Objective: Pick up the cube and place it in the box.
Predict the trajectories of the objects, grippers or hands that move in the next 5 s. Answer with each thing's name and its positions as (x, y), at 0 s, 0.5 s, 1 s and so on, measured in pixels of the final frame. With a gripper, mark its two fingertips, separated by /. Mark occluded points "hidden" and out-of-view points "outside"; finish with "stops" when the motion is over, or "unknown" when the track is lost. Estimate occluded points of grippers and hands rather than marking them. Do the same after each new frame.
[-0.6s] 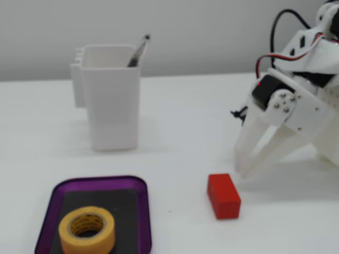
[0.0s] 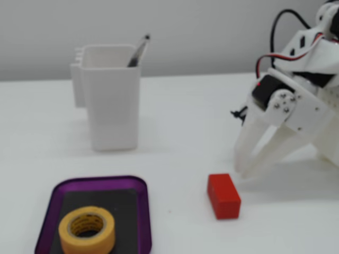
red block: (224, 196) (224, 196) (224, 196) (224, 196) (224, 196) (224, 196) (238, 194) (161, 144) (118, 164) (110, 176) (100, 183)
gripper: (253, 153)/(253, 153) (250, 152)/(243, 150) (239, 131)/(226, 126) (235, 107)/(219, 102) (245, 133)/(219, 137) (242, 161)/(217, 167) (239, 170)/(233, 171) (170, 129)/(163, 127) (138, 142)/(131, 140) (132, 151)/(125, 150) (132, 152)/(122, 150)

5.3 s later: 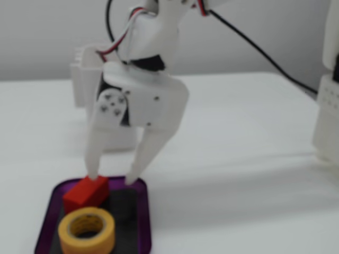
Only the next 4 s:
gripper: (139, 151)/(125, 149) (130, 63)/(113, 55) (193, 38)/(177, 29) (233, 86)/(221, 80) (238, 131)/(229, 125) (245, 151)/(236, 147) (246, 151)/(246, 150) stops

